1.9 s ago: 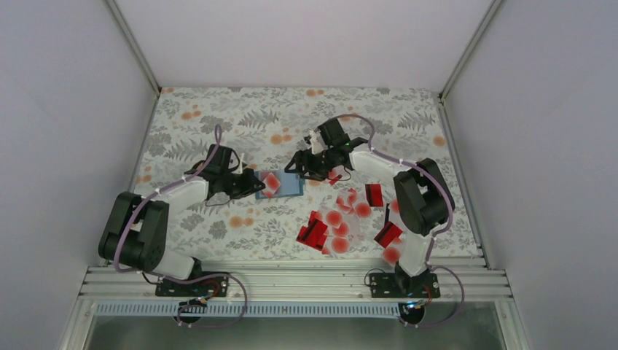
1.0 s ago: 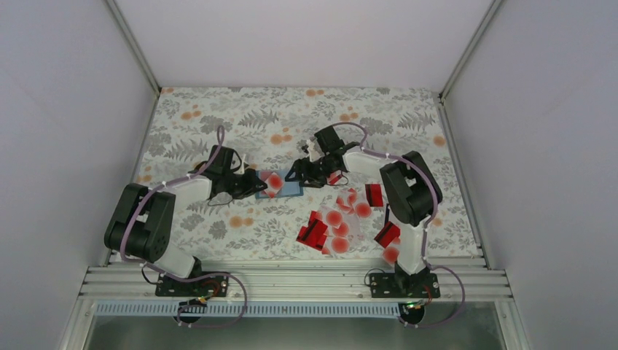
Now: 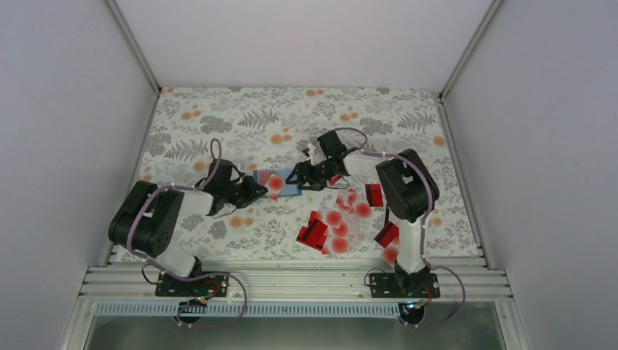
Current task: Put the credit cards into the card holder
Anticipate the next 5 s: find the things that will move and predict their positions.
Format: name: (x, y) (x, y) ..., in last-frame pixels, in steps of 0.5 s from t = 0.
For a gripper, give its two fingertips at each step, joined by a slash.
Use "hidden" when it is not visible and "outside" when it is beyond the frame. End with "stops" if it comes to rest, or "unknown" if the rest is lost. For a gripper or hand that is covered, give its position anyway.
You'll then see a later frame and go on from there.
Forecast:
white card with red circles: (273, 187) (276, 183) (276, 182) (278, 181) (279, 181) (281, 181) (282, 180) (282, 180) (282, 181) (284, 181) (288, 182)
robot's left gripper: (266, 191)/(267, 190) (270, 186)/(270, 186) (271, 186)/(271, 186) (273, 186)/(273, 185) (274, 186)/(274, 186) (276, 189)/(284, 181) (264, 188)/(284, 178) (266, 183)/(281, 180) (267, 184)/(280, 182) (272, 181)/(285, 179) (277, 181)/(289, 179)

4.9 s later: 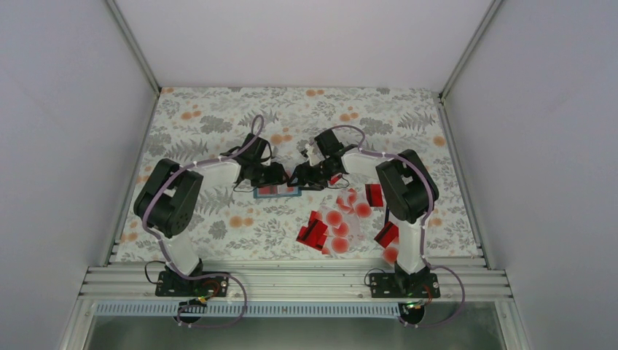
blue card holder: (277, 184) (277, 182) (278, 181) (278, 181) (278, 180) (279, 180) (279, 180) (284, 177) (289, 179) stops
robot's left gripper: (277, 181)/(288, 179) (279, 180)/(291, 178) (273, 173)/(287, 172) (243, 172)/(260, 171) (250, 182)/(263, 179) (256, 180)/(267, 177) (257, 178)/(268, 174) (266, 173)/(275, 169) (281, 179)/(290, 176) (284, 179)/(293, 176) (280, 175)/(291, 172)

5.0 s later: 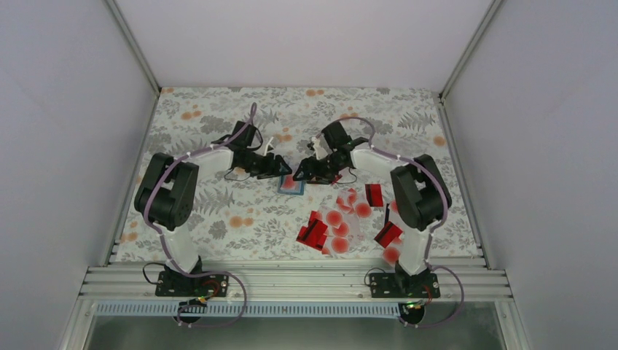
robot's left gripper: (280, 174)/(291, 172) (289, 171)/(299, 169) (295, 172)/(299, 171) (297, 175)/(300, 174) (297, 175)/(300, 175) (298, 176)/(300, 175) (300, 178)/(302, 177) (301, 182)/(303, 182) (300, 182)/(302, 181) (288, 169)/(295, 170) (278, 178)/(281, 179)
robot's right gripper: (294, 179)/(307, 182) (302, 173)/(317, 175) (304, 169)/(318, 171) (301, 176)/(312, 178) (300, 177)/(310, 180) (300, 176)/(308, 179) (296, 192)/(302, 193) (294, 204)/(298, 204) (290, 194)/(298, 192) (301, 179)/(315, 179) (305, 188)/(317, 189)

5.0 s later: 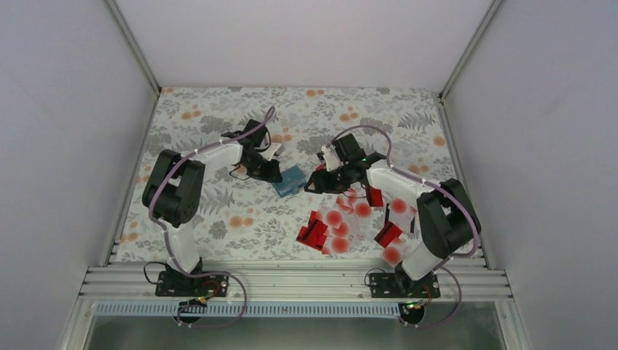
robot's left gripper: (278, 180)/(281, 180) (283, 183)/(286, 184) (284, 183)/(286, 184) (284, 183)/(287, 184) (285, 184)/(287, 185) (285, 184)/(288, 185) (285, 184)/(288, 185) (284, 184)/(287, 185) (279, 196)/(282, 197) (273, 168)/(285, 170) (281, 176)/(290, 178)
robot's right gripper: (305, 189)/(317, 189) (302, 197)/(309, 197) (299, 189)/(302, 190) (297, 186)/(301, 186) (297, 186)/(303, 185) (290, 182)/(294, 182) (292, 185)/(296, 185) (293, 182)/(296, 182) (294, 181)/(297, 181) (294, 181)/(297, 181) (299, 184)/(303, 184)

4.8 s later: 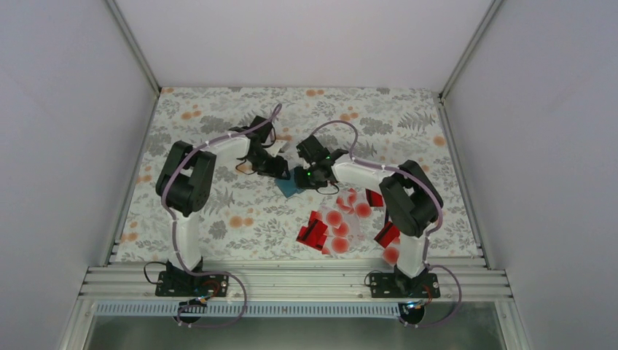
blue card holder: (292, 182) (298, 187) (296, 194) (295, 195) (295, 196) stops
robot's left gripper: (278, 175)/(289, 177) (288, 183)/(293, 185) (279, 192)/(289, 193) (284, 186)/(293, 188) (284, 193)/(291, 195) (286, 194)/(292, 196) stops
robot's right gripper: (297, 184)/(301, 184) (300, 183)/(304, 183) (313, 194)/(317, 194) (306, 201)/(310, 201) (303, 201)/(307, 202) (302, 199)/(306, 200) (300, 198)/(304, 199) (296, 196)/(300, 197) (303, 189)/(307, 190) (300, 194)/(304, 194) (305, 206)/(310, 206)

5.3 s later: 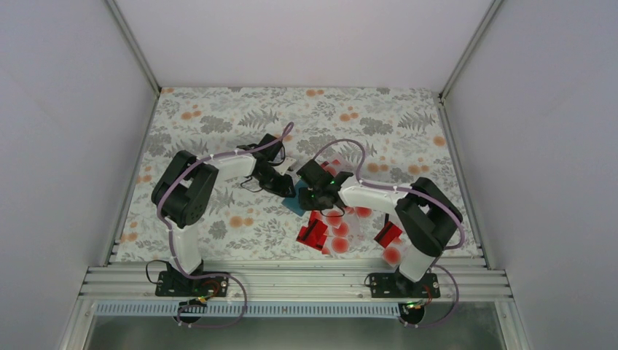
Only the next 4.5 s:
robot's left gripper: (290, 195)/(294, 196) (290, 195)/(294, 197) (290, 195)/(294, 197) (291, 195)/(295, 197) (291, 196)/(295, 197) (291, 196)/(295, 197) (291, 195)/(295, 197) (290, 195)/(294, 197) (289, 194)/(297, 196) (278, 189)/(294, 194)
robot's right gripper: (303, 202)/(308, 202) (301, 201)/(306, 201) (297, 197)/(301, 196) (296, 196)/(300, 196) (299, 198)/(299, 198) (296, 199)/(296, 200) (297, 199)/(298, 200) (299, 193)/(299, 193) (302, 161)/(310, 161) (328, 154)/(355, 151)

